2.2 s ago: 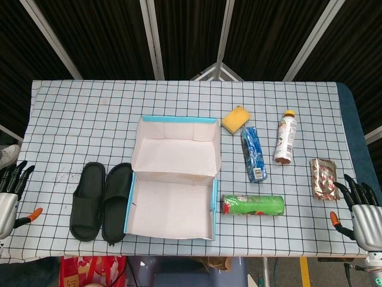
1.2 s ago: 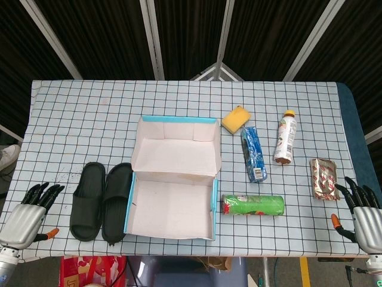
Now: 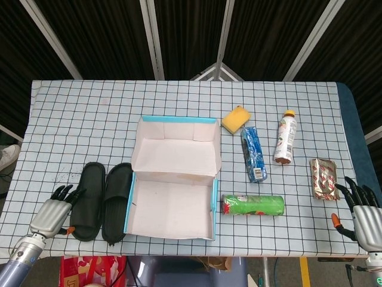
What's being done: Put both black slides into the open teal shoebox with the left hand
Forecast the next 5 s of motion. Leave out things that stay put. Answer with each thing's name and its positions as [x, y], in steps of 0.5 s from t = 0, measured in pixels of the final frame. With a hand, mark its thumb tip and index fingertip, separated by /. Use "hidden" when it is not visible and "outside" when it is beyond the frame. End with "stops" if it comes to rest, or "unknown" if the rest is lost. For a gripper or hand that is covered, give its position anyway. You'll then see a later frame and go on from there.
black slide sandal: [88, 202] [87, 201] [86, 201] [87, 201] [88, 200] [84, 196] [73, 186] [77, 171] [134, 167] [165, 177] [178, 185]
left robot hand: [74, 228]/[85, 190] [74, 226]/[82, 194] [73, 226]/[82, 195] [73, 226]/[84, 195] [74, 224]/[85, 194] [71, 220]/[81, 193] [61, 214]/[67, 189] [62, 201]/[70, 180] [110, 187]/[129, 178] [134, 175]/[170, 172] [146, 183]/[181, 182]
right robot hand: [333, 214]/[335, 184] [331, 214]/[333, 185] [330, 214]/[332, 185] [329, 214]/[331, 185] [327, 214]/[328, 185] [326, 214]/[326, 185] [326, 215]/[326, 186] [325, 216]/[326, 186] [327, 216]/[328, 186] [329, 215]/[331, 185] [330, 215]/[332, 185]

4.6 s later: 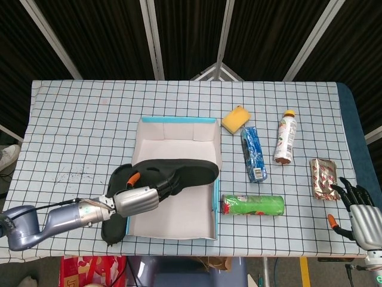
black slide sandal: [171, 176] [179, 187] [177, 188] [173, 191] [167, 190] [167, 185] [168, 182] stops
black slide sandal: [118, 204] [118, 204] [118, 204] [115, 203] [109, 204] stops
teal shoebox: [175, 178] [175, 178] [175, 178] [172, 178] [166, 177] [165, 173] [167, 170] stops
left robot hand: [139, 174]/[176, 171] [148, 185]/[182, 184] [156, 189]/[182, 185] [158, 193]/[181, 185] [157, 193]/[178, 182] [157, 189]/[174, 175] [157, 187]/[174, 169] [153, 191]/[172, 174] [118, 202]/[136, 172] [99, 200]/[112, 161] [104, 197]/[115, 163]

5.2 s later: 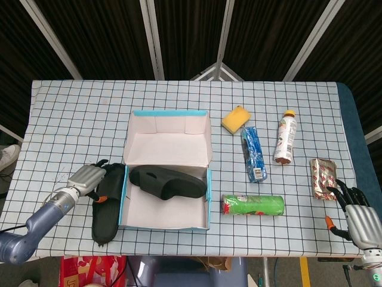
black slide sandal: [108, 204] [107, 210] [106, 211] [94, 199] [113, 163] [168, 178] [169, 194] [167, 206] [162, 208] stops
left robot hand: [106, 198]/[117, 167] [107, 207]/[119, 173] [109, 205]/[120, 175] [94, 193]/[108, 161] [116, 164]/[135, 138] [174, 189]/[194, 176] [179, 203]/[199, 191] [179, 215]/[199, 205] [177, 215]/[196, 205] [176, 214]/[196, 201] [168, 211]/[190, 198]

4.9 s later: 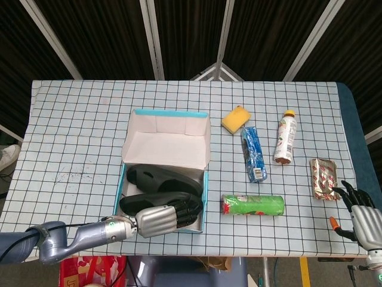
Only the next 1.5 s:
left robot hand: [170, 212]/[191, 200] [162, 207]/[184, 191] [117, 181]/[123, 154] [58, 206]/[53, 166]

